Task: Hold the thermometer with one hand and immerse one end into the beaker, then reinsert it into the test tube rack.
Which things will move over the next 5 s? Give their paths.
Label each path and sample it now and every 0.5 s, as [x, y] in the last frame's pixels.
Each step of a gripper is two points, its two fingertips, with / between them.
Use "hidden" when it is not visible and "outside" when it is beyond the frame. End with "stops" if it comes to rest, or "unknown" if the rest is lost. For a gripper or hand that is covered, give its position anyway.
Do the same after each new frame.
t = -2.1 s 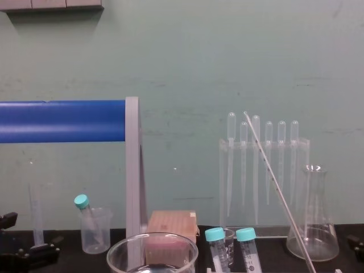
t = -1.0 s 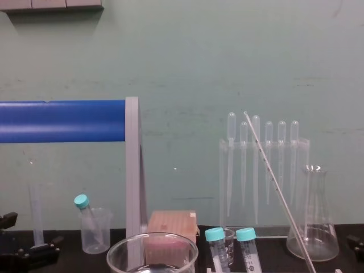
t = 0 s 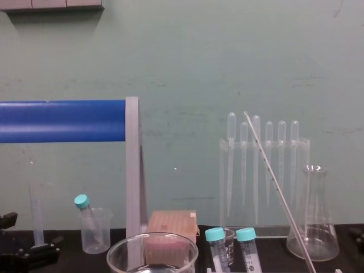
right gripper: [351, 233]/[363, 213] [325, 171]/[358, 156] [291, 137]/[336, 125] [247, 142]/[290, 133] [233, 152]/[275, 148] [233, 156]/[274, 156] [233, 163]/[274, 162] [233, 163]/[274, 160] [236, 163]/[270, 160] [246, 163]/[260, 162] [253, 163]/[255, 162]

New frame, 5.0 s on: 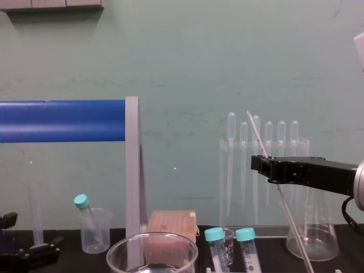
glass thermometer: [290, 217] [292, 206] [287, 139] [251, 76] [191, 73] [141, 107] [138, 139] [138, 157] [138, 172] [138, 187] [138, 186]
right gripper: [253, 163]/[255, 162] [257, 151]/[259, 150] [259, 75]/[261, 74] [232, 9]/[234, 9] [173, 5]/[176, 5] [114, 18]/[117, 18] [111, 68]/[114, 68] [110, 90]/[112, 90] [109, 105]/[111, 105] [107, 120]/[110, 119] [108, 119]/[111, 119]

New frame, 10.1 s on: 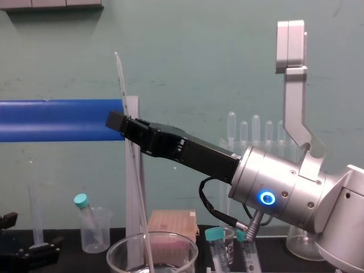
glass thermometer: [138, 186] [138, 186] [138, 186] [138, 186] [162, 142] [185, 99] [208, 55] [318, 77] [335, 128] [325, 144] [319, 165]
right gripper: [108, 119]/[111, 118] [108, 119]/[111, 118] [108, 119]/[111, 118] [108, 119]/[111, 118] [136, 79]/[139, 79] [164, 40]/[167, 39] [192, 0]/[195, 0] [302, 10]/[305, 10] [316, 53]/[319, 52] [305, 82]/[308, 81] [299, 103]/[302, 101]

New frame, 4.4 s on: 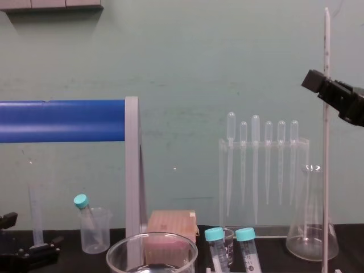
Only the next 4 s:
glass thermometer: [326, 140] [321, 161] [315, 182] [309, 198] [307, 203] [300, 208] [289, 217] stops
right gripper: [306, 78]/[309, 77] [300, 98]/[303, 97] [293, 120]/[296, 119] [283, 137]/[286, 137] [279, 142]/[283, 141] [276, 142]/[284, 140] [269, 140]/[288, 139] [266, 141]/[292, 140] [300, 143]/[336, 139]

